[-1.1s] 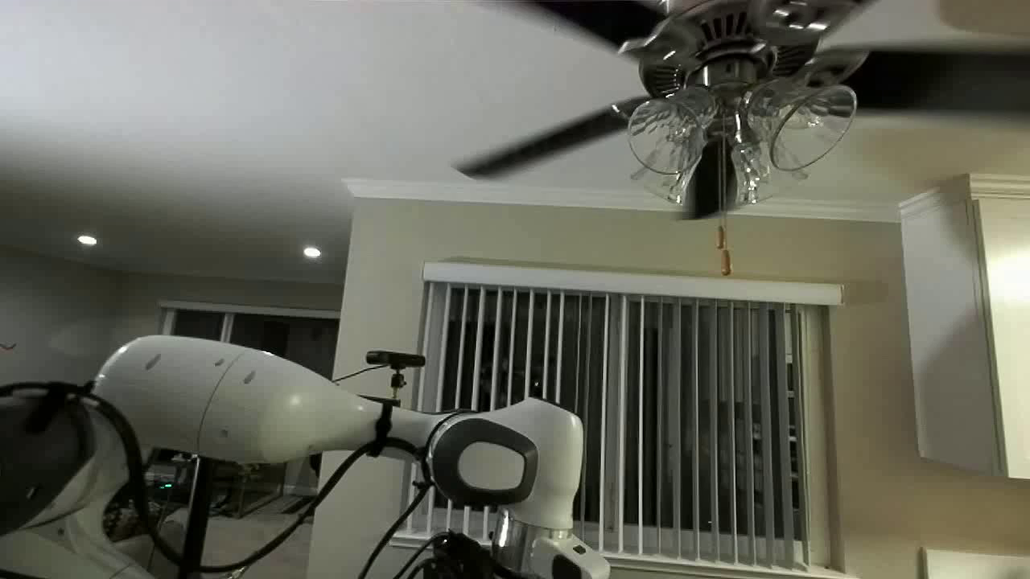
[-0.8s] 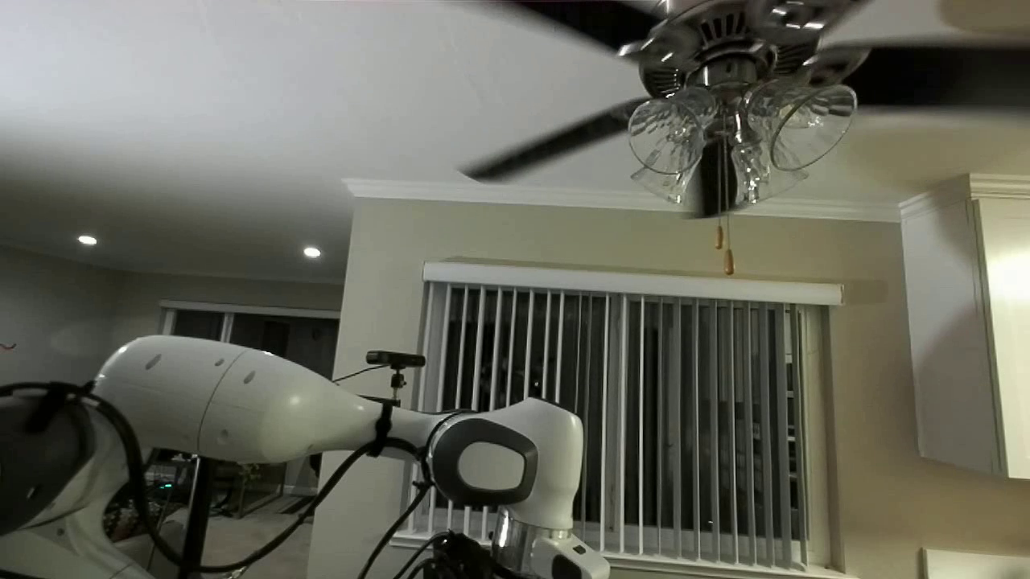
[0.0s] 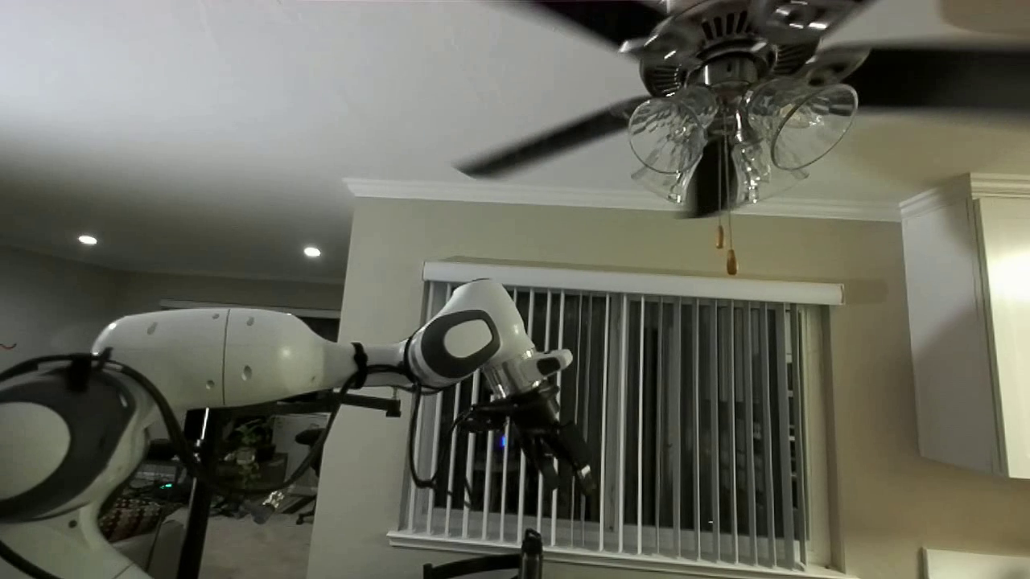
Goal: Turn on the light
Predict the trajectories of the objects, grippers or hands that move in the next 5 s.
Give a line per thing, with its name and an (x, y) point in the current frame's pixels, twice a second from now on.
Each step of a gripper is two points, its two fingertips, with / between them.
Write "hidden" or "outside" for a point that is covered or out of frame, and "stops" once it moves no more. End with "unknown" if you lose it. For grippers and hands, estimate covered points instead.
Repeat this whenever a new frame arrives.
robot gripper: (589, 492)/(555, 487) (636, 384)/(602, 388) (658, 331)/(626, 343) (680, 320)/(648, 330) (706, 304)/(676, 314) (724, 278)/(693, 288) (734, 259)/(707, 267) (737, 255)/(722, 261) (738, 255)/(732, 259) (743, 259)/(737, 262) (747, 267)/(738, 271)

